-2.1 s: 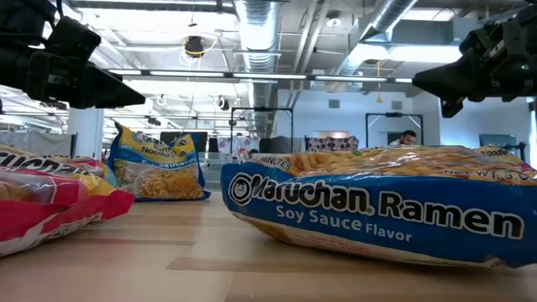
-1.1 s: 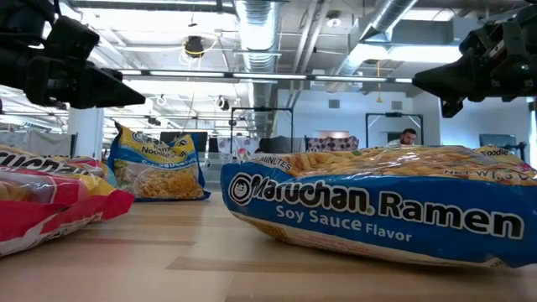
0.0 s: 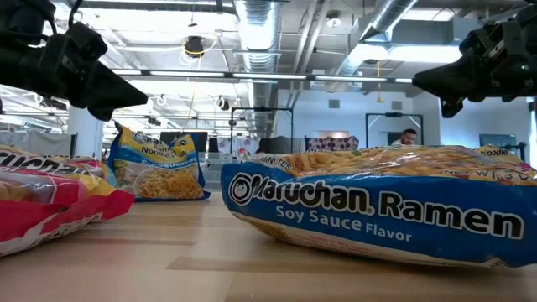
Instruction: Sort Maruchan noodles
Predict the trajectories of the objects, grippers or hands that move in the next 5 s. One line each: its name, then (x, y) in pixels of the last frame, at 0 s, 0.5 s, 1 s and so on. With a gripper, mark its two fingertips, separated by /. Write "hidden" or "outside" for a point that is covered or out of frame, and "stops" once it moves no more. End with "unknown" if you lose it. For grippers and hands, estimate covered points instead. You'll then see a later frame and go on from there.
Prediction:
robot's right gripper: (415, 79)/(412, 84) (415, 66)/(412, 72) (427, 21)/(419, 33) outside outside (391, 1)/(387, 27) outside outside/(333, 15) (326, 38)/(317, 58) (323, 101)/(317, 115) (327, 143)/(321, 154)

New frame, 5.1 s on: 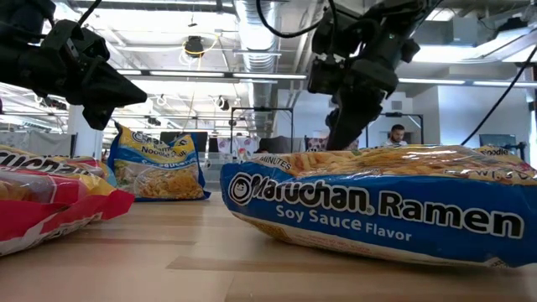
pink and yellow ramen packet: hidden hidden hidden hidden hidden (324, 140) (340, 97) (358, 93) (369, 115) (368, 138) (366, 152)
robot's right gripper: (329, 149)/(323, 159) (331, 153)/(324, 160) (332, 178)/(326, 182) (334, 182)/(332, 184) (335, 167)/(335, 167) (325, 123)/(325, 123) (340, 80)/(340, 80) (376, 77)/(376, 76) (371, 105)/(371, 104) (371, 129)/(371, 129) (367, 145)/(367, 145)

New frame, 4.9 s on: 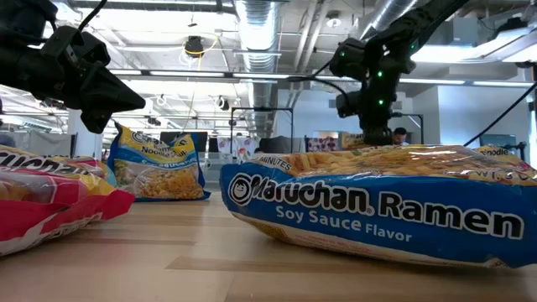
robot's right gripper: (366, 142)/(366, 141) (369, 151)/(369, 151) (368, 153)/(368, 148) (360, 142)/(361, 132) (373, 144)/(372, 134) (363, 143)/(370, 138) (367, 146)/(377, 147) (369, 162)/(379, 161) (374, 163)/(374, 163) (373, 153)/(373, 153) (366, 140)/(366, 140)

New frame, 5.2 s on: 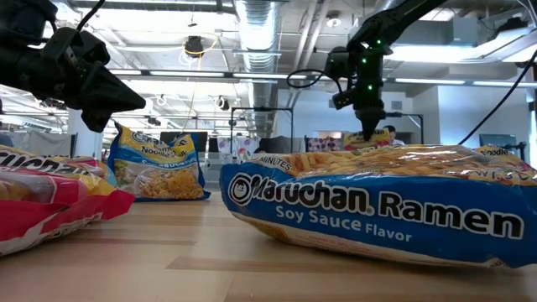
robot's left gripper: (144, 104)/(144, 104) (144, 104)/(144, 104) (144, 104)/(144, 104) (144, 104)/(144, 104) (146, 105)/(146, 105) (147, 107)/(146, 102) (152, 87)/(154, 76) (150, 43)/(150, 30) (147, 70)/(146, 56) (147, 107)/(151, 95) (151, 137)/(157, 128)
robot's right gripper: (366, 140)/(366, 140) (362, 143)/(362, 143) (359, 143)/(359, 143) (360, 144)/(358, 141) (353, 132)/(352, 129) (329, 93)/(330, 89) (313, 35)/(316, 35) outside outside outside/(321, 0) outside

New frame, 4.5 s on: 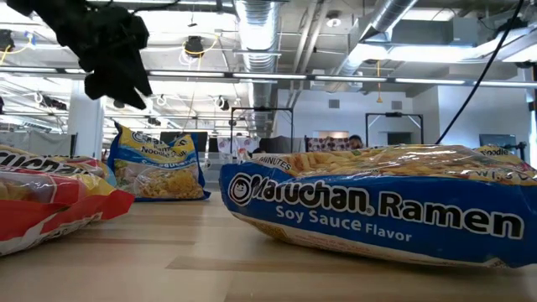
blue and yellow ramen packet: (156, 166) (157, 167) (161, 169) (168, 173) (175, 166) (186, 145) (195, 132) (201, 133) (208, 134) (212, 154) (212, 159)
robot's left gripper: (147, 107)/(151, 95) (151, 137)/(157, 128) (149, 161)/(156, 152) (159, 169)/(164, 163) (171, 161)/(171, 161) (187, 132)/(187, 132) (193, 105)/(193, 105) (198, 102)/(198, 102) (205, 117)/(205, 117) (210, 138)/(210, 138) (208, 142)/(208, 142)

